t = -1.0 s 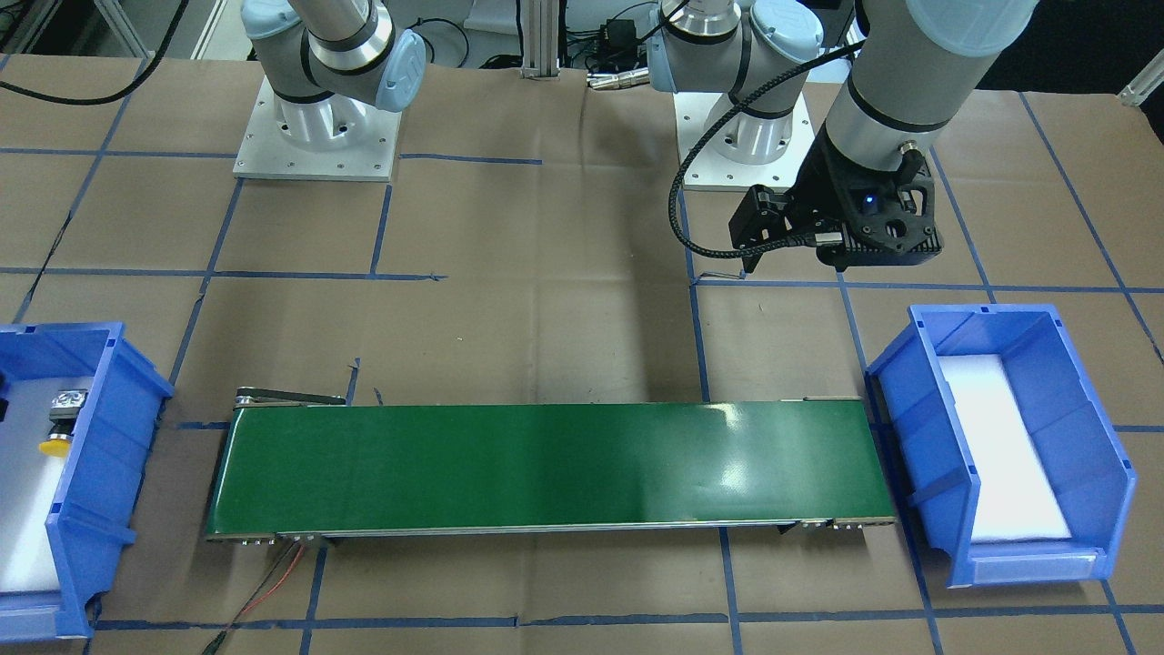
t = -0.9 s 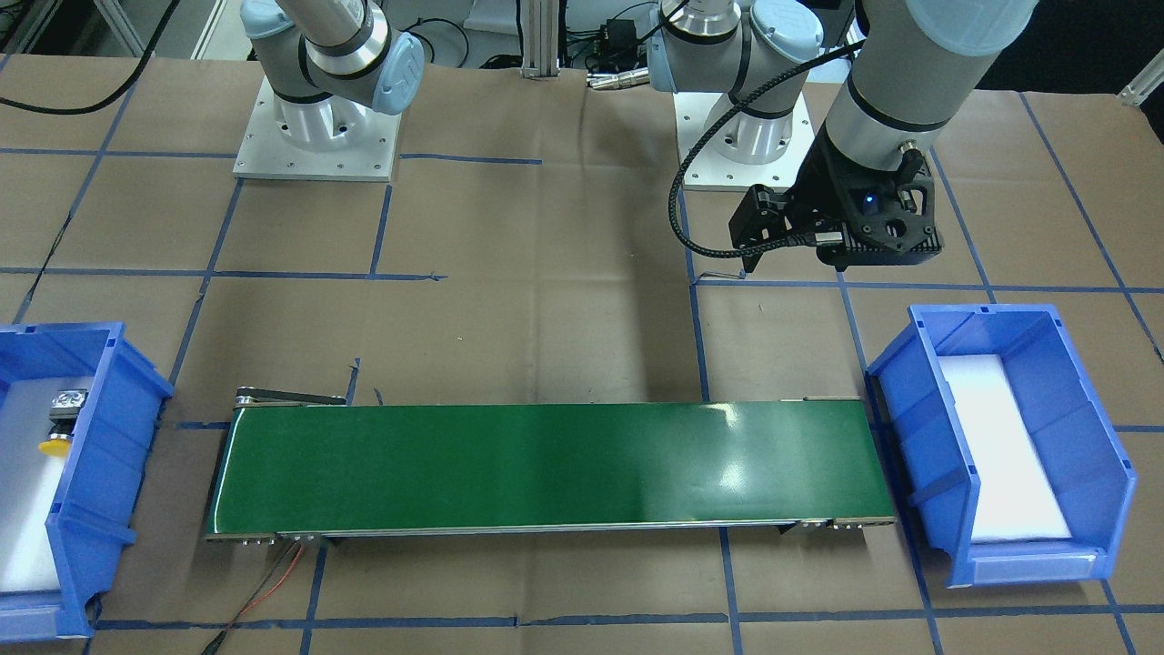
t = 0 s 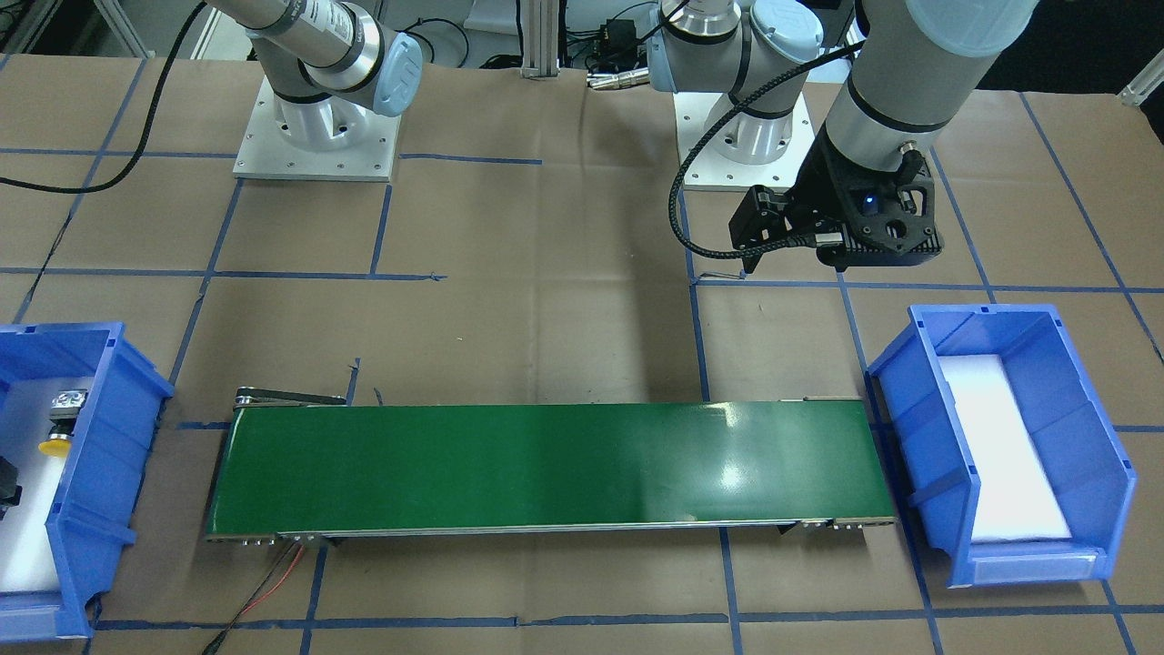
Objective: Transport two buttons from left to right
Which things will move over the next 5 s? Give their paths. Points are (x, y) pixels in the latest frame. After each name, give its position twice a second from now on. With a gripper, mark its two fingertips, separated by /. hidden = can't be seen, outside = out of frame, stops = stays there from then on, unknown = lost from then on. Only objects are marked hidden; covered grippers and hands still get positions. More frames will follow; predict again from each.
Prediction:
robot's right gripper: (26, 497)/outside (53, 494)/(18, 500) (62, 495)/(15, 502) (53, 492)/outside outside (78, 347)/outside (284, 244)/(190, 238) (338, 227)/(253, 221) (332, 231)/(244, 226) stops

